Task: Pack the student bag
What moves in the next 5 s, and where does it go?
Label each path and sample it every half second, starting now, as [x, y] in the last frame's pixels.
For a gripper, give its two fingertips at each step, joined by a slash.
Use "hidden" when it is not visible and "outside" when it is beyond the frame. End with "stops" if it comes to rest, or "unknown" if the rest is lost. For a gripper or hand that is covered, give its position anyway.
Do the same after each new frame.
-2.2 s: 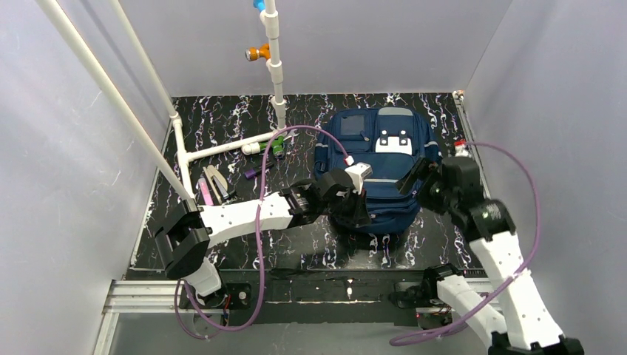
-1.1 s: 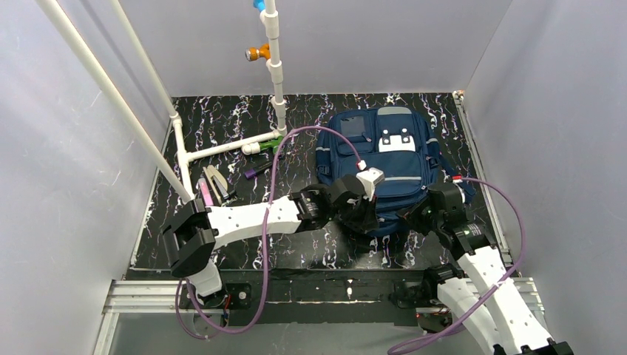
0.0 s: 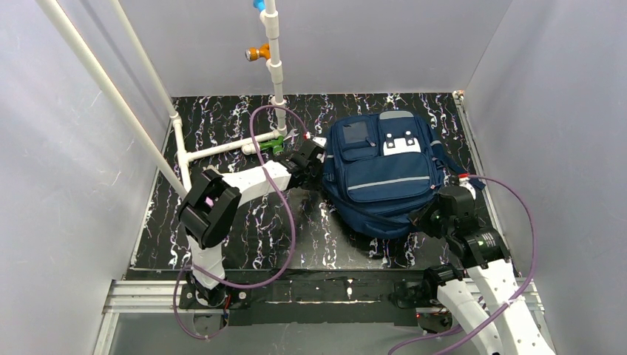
navy blue backpack: [382, 174] [377, 180] [377, 181] [373, 180] [367, 178] [360, 174] [360, 173] [360, 173] [367, 182] [373, 183] [374, 184]
left gripper: [322, 188]/[326, 184] [317, 202]/[319, 180] [338, 225]/[340, 202] [338, 227]/[341, 210] [326, 219]/[331, 208] [339, 233]/[348, 224] [355, 235]/[362, 228] [361, 233]/[367, 227] [318, 217]/[323, 211] [332, 217]/[339, 212] [333, 225]/[340, 222]
right gripper: [409, 217]/[412, 222] [404, 190]/[421, 203] [404, 193]/[418, 205] [395, 196]/[407, 206] [382, 195]/[394, 204] [370, 200]/[378, 206] [371, 194]/[378, 201] [373, 194]/[380, 201] [392, 200]/[399, 206] [376, 203]/[390, 207] [359, 220]/[373, 220]

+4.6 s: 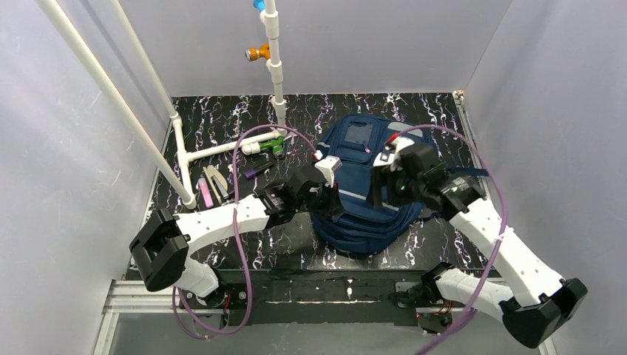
navy blue backpack: [373, 183] [374, 184] [374, 184] [375, 185] [373, 187] [369, 191] [365, 192] stops
left gripper: [335, 217]/[342, 213] [332, 226]/[339, 222] [328, 227]/[334, 223] [330, 219]/[336, 214] [313, 203]/[318, 199] [312, 188]/[317, 183] [281, 189]/[285, 172] [236, 189]/[247, 182] [221, 178]/[235, 174] [215, 176]/[230, 171] [213, 180]/[227, 175]
right gripper: [373, 204]/[389, 207] [359, 220]/[372, 221] [354, 222]/[367, 224] [341, 212]/[348, 211] [343, 206]/[350, 202] [341, 192]/[348, 188] [347, 179]/[353, 178] [348, 179]/[355, 183] stops

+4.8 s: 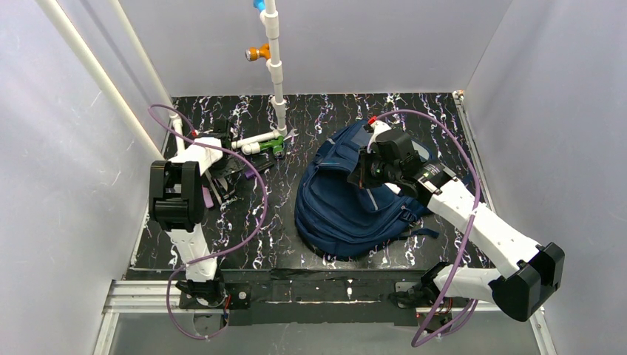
beige and black stapler: [218, 184] [219, 184] [229, 184] [288, 210] [327, 206] [342, 193] [346, 193] hidden hidden hidden hidden
left gripper: [213, 178]/[228, 174] [215, 181]/[228, 176] [224, 182]/[236, 178] [284, 212]/[295, 208] [323, 208]/[334, 204] [339, 194]/[348, 189] [335, 191]/[337, 179] [309, 180]/[313, 166] [311, 172]/[317, 163] [313, 181]/[319, 176] [313, 205]/[319, 200]
right gripper: [351, 179]/[358, 184] [350, 179]/[357, 184] [350, 179]/[357, 184] [347, 176]/[354, 181] [347, 174]/[354, 179] [354, 169]/[361, 174] [355, 180]/[362, 186] [347, 206]/[360, 210] [368, 214]/[379, 217] [398, 201]/[406, 206] [400, 197]/[408, 202]

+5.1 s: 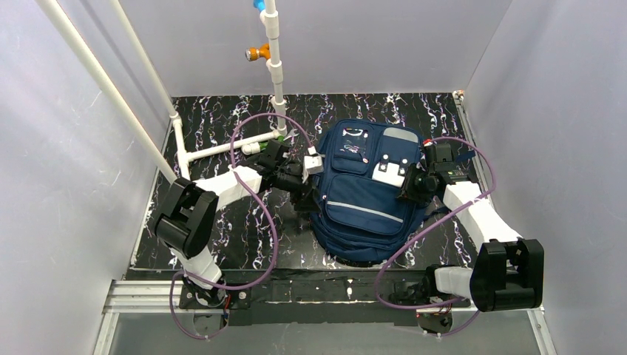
navy blue backpack: [369, 191] [369, 191] [369, 191] [370, 191] [371, 192] [370, 192] [362, 195] [353, 199] stops
left gripper: [313, 209]/[319, 204] [313, 209]/[318, 203] [312, 209]/[317, 203] [313, 209]/[319, 203] [315, 210]/[321, 204] [316, 211]/[322, 205] [313, 215]/[318, 210] [311, 228]/[318, 222] [306, 224]/[316, 221] [304, 204]/[308, 194] [314, 215]/[322, 210]
right gripper: [400, 196]/[408, 201] [406, 191]/[415, 199] [397, 189]/[413, 201] [399, 195]/[416, 205] [401, 198]/[416, 207] [401, 206]/[410, 213] [397, 210]/[404, 215] [387, 207]/[395, 213] [355, 221]/[367, 227] [322, 240]/[330, 248] [322, 234]/[330, 235]

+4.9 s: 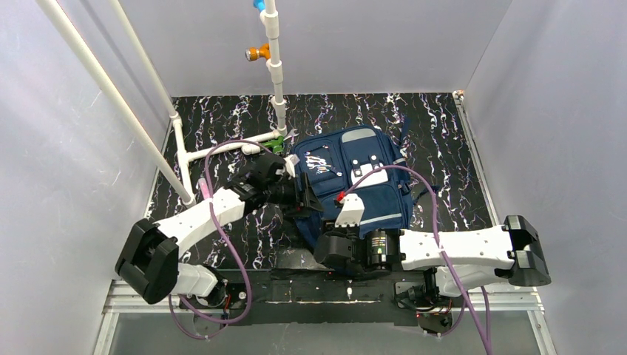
right gripper: [322, 233]/[331, 235] [319, 234]/[328, 235] [311, 236]/[321, 236] [305, 231]/[314, 232] [306, 231]/[315, 232] [308, 240]/[317, 240] [311, 237]/[320, 238] [304, 233]/[313, 234] stops

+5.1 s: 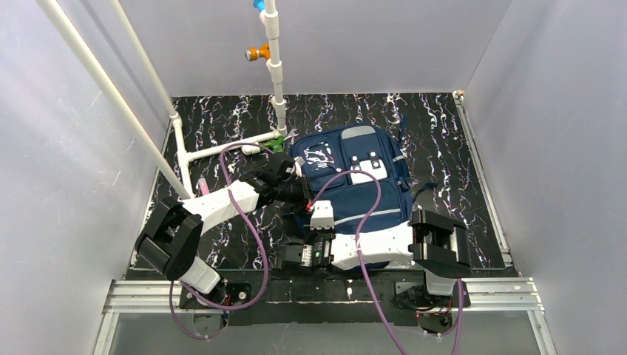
navy blue backpack: [351, 196] [348, 195] [348, 195] [347, 195] [345, 194] [337, 195] stops
left gripper: [309, 207]/[315, 203] [310, 208]/[315, 205] [307, 207]/[313, 204] [305, 206]/[310, 203] [301, 205]/[307, 202] [293, 204]/[299, 201] [288, 211]/[294, 208] [287, 216]/[292, 212] [286, 213]/[292, 210] stops
right gripper: [304, 231]/[312, 232] [327, 235]/[335, 234] [319, 235]/[327, 234] [317, 235]/[325, 234] [332, 237]/[340, 236] [326, 236]/[334, 235] [308, 231]/[316, 229] [295, 228]/[303, 225] [290, 227]/[297, 224] [284, 226]/[291, 223] [279, 226]/[287, 223]

